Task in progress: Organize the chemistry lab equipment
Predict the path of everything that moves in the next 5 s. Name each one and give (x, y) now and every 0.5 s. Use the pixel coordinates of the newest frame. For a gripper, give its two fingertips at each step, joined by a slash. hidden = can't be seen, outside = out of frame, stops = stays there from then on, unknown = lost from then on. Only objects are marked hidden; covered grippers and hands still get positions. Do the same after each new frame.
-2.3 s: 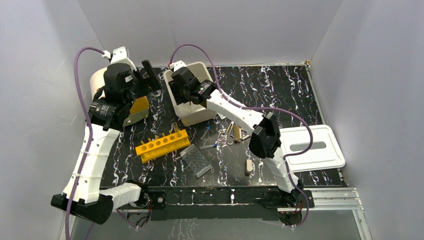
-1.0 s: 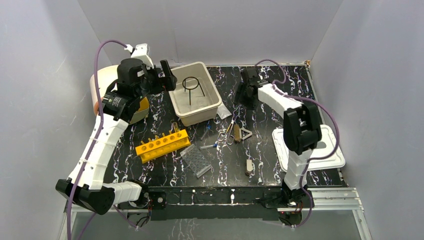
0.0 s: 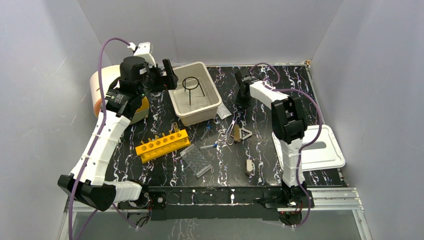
metal crucible tongs: (229, 130) (229, 128) (232, 117) (236, 121) (236, 126) (234, 132) (232, 135) (231, 137) (225, 131) (195, 98) (182, 95)
robot's left gripper: (156, 80)/(177, 78) (156, 80)/(178, 78) (175, 79)/(194, 81) (210, 95)/(225, 99) (228, 114)/(241, 121) (234, 121)/(242, 127) (238, 132)/(242, 135) (240, 134)/(241, 135) (235, 119)/(236, 119) (189, 84)/(190, 84) (180, 92)/(181, 92)
robot's right gripper: (239, 108)/(242, 109) (239, 107)/(241, 107) (243, 93)/(244, 94) (245, 101)/(246, 101) (248, 104)/(249, 104) (251, 108)/(252, 108) (249, 108)/(250, 108) (248, 105)/(253, 108) (251, 82)/(260, 88) (253, 84)/(261, 90) (253, 90)/(262, 96)

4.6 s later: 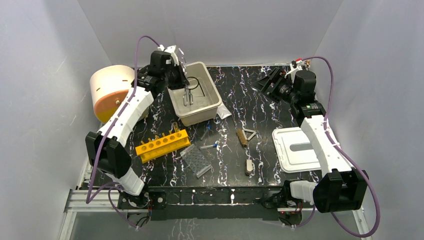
metal crucible tongs: (187, 89) (181, 97) (182, 99) (182, 100) stops
brown test tube brush: (240, 134) (240, 134) (240, 134) (240, 134) (240, 134) (240, 134) (240, 134) (240, 134) (240, 134) (238, 127) (227, 101)
robot's left gripper: (188, 84)/(189, 84) (180, 92)/(181, 92) (181, 97)/(182, 96) (181, 99)/(182, 99) (180, 101)/(183, 100) (179, 93)/(184, 92) (173, 80)/(190, 75) (170, 84)/(188, 79) (172, 85)/(190, 80) (179, 83)/(196, 79) (208, 86)/(218, 85)
robot's right gripper: (252, 84)/(261, 90) (253, 90)/(262, 96) (253, 94)/(262, 100) (253, 95)/(262, 101) (253, 96)/(262, 102) (252, 98)/(263, 104) (236, 124)/(246, 124) (233, 120)/(240, 119) (235, 123)/(235, 123) (235, 107)/(235, 107) (218, 82)/(218, 82)

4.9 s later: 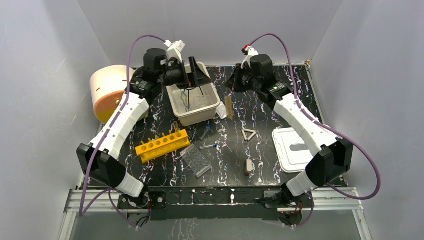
brown test tube brush: (229, 102) (216, 95) (207, 95) (193, 97) (180, 99) (182, 102) (183, 106) stops
clay triangle: (248, 134) (248, 134) (248, 134) (248, 134) (248, 134) (248, 134) (248, 134) (248, 134) (248, 134) (247, 134) (242, 120)
robot's left gripper: (199, 82)/(211, 81) (211, 88)/(217, 86) (217, 86)/(217, 86) (201, 87)/(202, 87) (178, 92)/(179, 92) (176, 96)/(178, 95) (176, 93)/(181, 92) (179, 80)/(191, 77) (174, 83)/(192, 79) stops
robot's right gripper: (225, 84)/(225, 84) (214, 78)/(214, 78) (212, 78)/(212, 78) (222, 76)/(230, 81) (227, 86)/(236, 91) (229, 94)/(238, 99) (244, 115)/(255, 119) (248, 143)/(262, 146) (249, 135)/(255, 137) (250, 134)/(256, 136) (252, 134)/(252, 134)

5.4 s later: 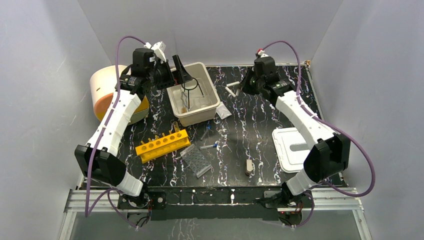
clay triangle: (234, 88) (205, 86) (201, 95) (198, 102) stops
robot's left gripper: (175, 83)/(192, 78) (165, 84)/(183, 77) (155, 88)/(174, 80) (156, 88)/(176, 81) (155, 85)/(175, 79) (154, 84)/(174, 78) (157, 84)/(177, 78) (160, 85)/(179, 78) (163, 86)/(181, 78) stops
robot's right gripper: (238, 88)/(238, 88) (210, 83)/(210, 83) (203, 94)/(203, 94) (204, 102)/(204, 102) (203, 102)/(204, 101) (198, 94)/(205, 91) (214, 91)/(226, 89) (232, 105)/(242, 109) (229, 112)/(235, 114) (225, 110)/(230, 112) (222, 113)/(225, 114)

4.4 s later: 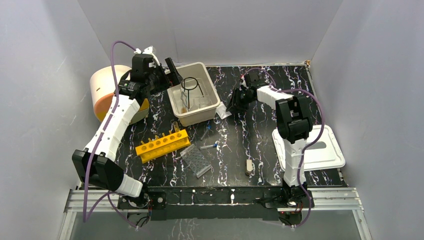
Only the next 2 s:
small white plastic packet: (223, 111) (222, 110) (221, 110) (223, 103) (232, 80)
robot's right gripper: (226, 110)/(231, 112) (223, 113)/(225, 114) (221, 112)/(223, 113) (226, 110)/(226, 110) (234, 83)/(234, 83)

